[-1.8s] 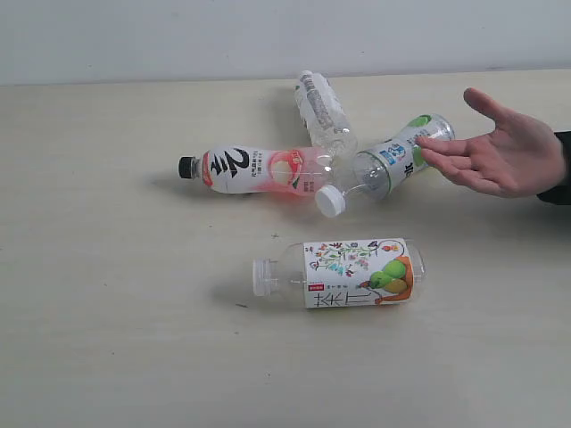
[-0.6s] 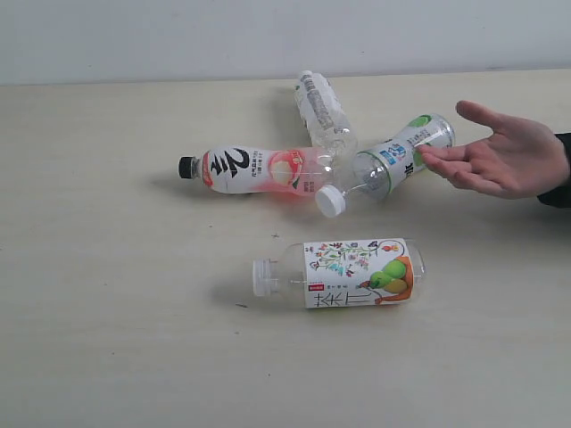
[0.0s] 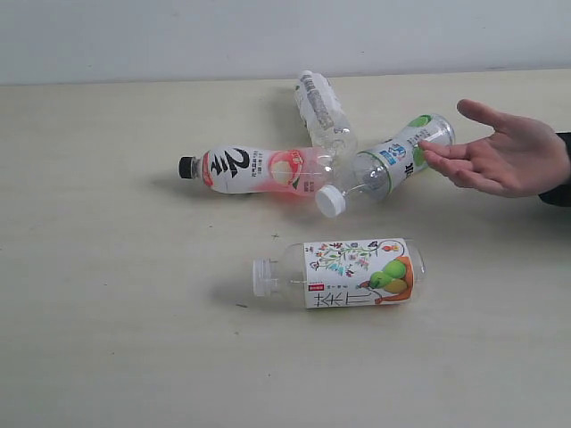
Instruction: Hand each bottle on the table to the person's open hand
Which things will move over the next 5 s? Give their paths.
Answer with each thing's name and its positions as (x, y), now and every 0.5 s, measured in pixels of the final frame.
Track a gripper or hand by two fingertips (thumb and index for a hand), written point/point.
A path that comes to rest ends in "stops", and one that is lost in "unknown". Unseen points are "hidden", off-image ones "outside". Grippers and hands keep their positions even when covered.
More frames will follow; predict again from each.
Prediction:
tea bottle with fruit and flower label: (341, 274) (341, 274) (341, 274) (341, 274) (341, 274) (341, 274) (341, 274) (340, 275) (382, 225) (490, 97) (519, 114)
person's hand: (459, 104)/(420, 144) (461, 105)/(422, 143) (462, 106)/(423, 143) (462, 106)/(423, 144) (462, 106)/(423, 144) (462, 107)/(423, 144) (462, 107)/(423, 144) (462, 107)/(423, 144) (462, 109)/(422, 146) (461, 110)/(421, 146) (468, 111)/(430, 136)
robot's right gripper: outside outside (477, 226)/(497, 199) (472, 212)/(502, 169) (457, 236)/(476, 186) (429, 267)/(442, 212) (420, 273)/(435, 220) (421, 277)/(433, 235) (406, 249)/(427, 210) (541, 126)/outside outside

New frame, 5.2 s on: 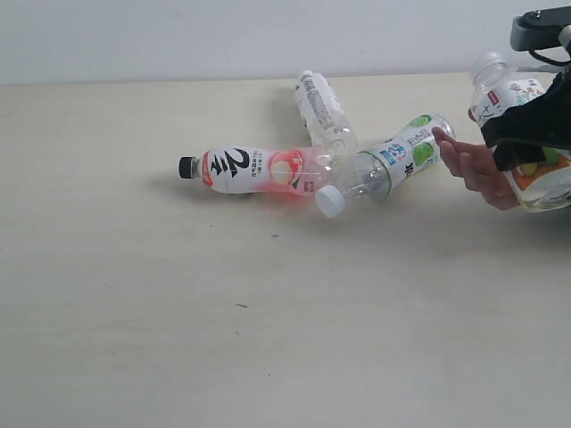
tea bottle with fruit and flower label: (523, 136) (516, 148) (516, 148) (509, 150) (508, 142) (532, 124) hidden hidden hidden hidden hidden
person's hand: (471, 111)/(434, 130) (484, 105)/(446, 125) (486, 102)/(455, 119) (486, 99)/(450, 121) (491, 81)/(447, 116) (526, 52)/(472, 92) outside outside outside outside (467, 76)/(406, 117)
robot's right gripper: outside outside outside (568, 174)/outside outside outside outside outside outside stops

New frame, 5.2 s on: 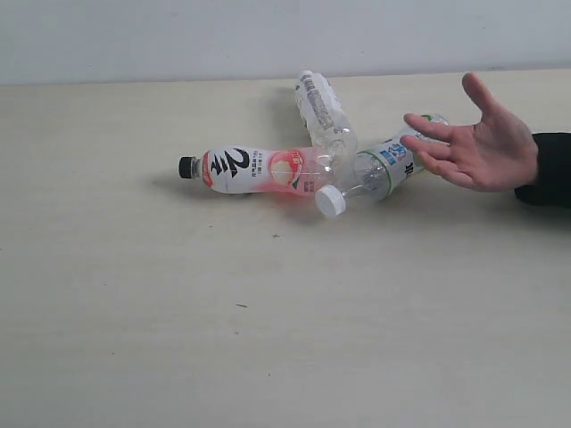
person's hand: (467, 76)/(406, 117) (460, 87)/(400, 140) (458, 89)/(402, 136) (454, 98)/(404, 139) (451, 103)/(401, 143) (451, 103)/(397, 144) (451, 105)/(397, 143) (449, 108)/(396, 144) (449, 114)/(396, 145) (449, 117)/(397, 146) (452, 122)/(396, 147)
robot's right gripper: outside outside outside (502, 94)/(533, 88) (413, 96)/(452, 76) (387, 122)/(418, 84) (373, 126)/(400, 82) (373, 150)/(384, 99) (371, 162)/(377, 112) stops

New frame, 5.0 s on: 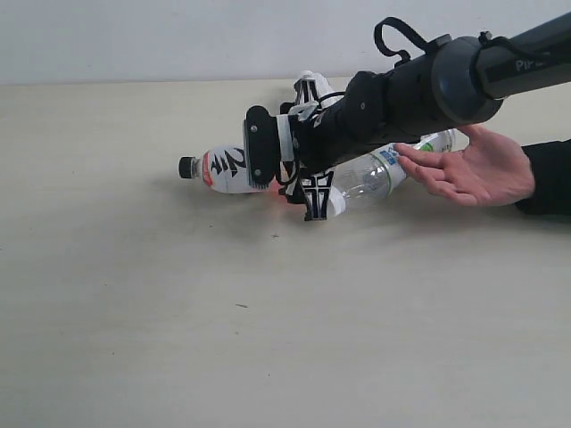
pink peach bottle with black cap: (259, 170) (259, 169) (260, 169) (246, 172) (232, 115) (256, 38) (421, 17) (508, 6) (501, 19) (489, 88) (481, 144)
person's hand: (452, 122)/(396, 147) (455, 125)/(398, 151) (459, 128)/(400, 154) (458, 124)/(399, 156) (450, 114)/(395, 154) (447, 111)/(393, 150) (448, 107)/(394, 147) (450, 105)/(394, 146) (451, 105)/(395, 145) (453, 108)/(396, 142) (458, 110)/(400, 136)
robot's right gripper: (370, 160)/(377, 111) (370, 162)/(378, 114) (370, 169)/(378, 121) (353, 163)/(359, 123) (352, 129)/(363, 87) (370, 53)/(408, 19) (516, 44)/outside outside outside outside (537, 174)/outside

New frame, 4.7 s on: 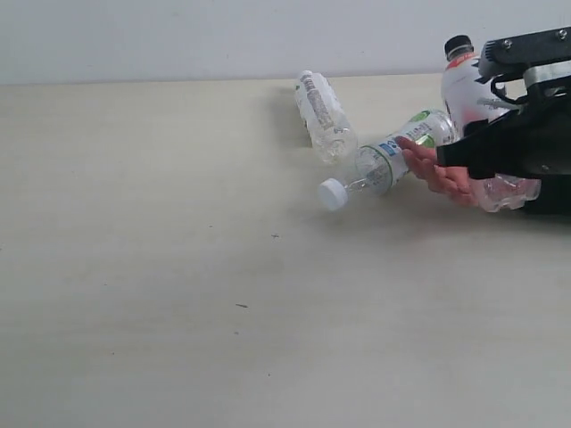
pink peach bottle with black cap: (487, 127) (477, 156) (476, 161) (478, 162) (479, 162) (481, 163) (480, 162) (526, 115) hidden hidden hidden
person's hand: (454, 110)/(397, 139) (460, 111)/(402, 135) (464, 110)/(409, 135) (466, 109)/(410, 134) (468, 108)/(412, 134) (470, 107)/(413, 136) (473, 104)/(413, 136) (530, 63)/(492, 92) outside outside outside
robot's right gripper: (553, 147)/outside (539, 179)/outside (537, 186)/outside (538, 186)/outside (540, 188)/outside (550, 154)/outside outside outside outside outside outside

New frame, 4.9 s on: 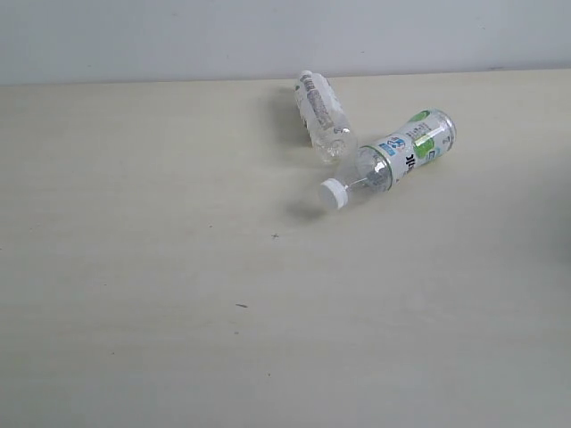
person's hand: outside outside outside outside outside (465, 93)/(405, 139) (464, 96)/(403, 144) stops
robot's right gripper: outside outside outside outside outside outside outside (569, 15)/outside (488, 33)/(538, 31) (454, 45)/(508, 42) (422, 69)/(469, 68)

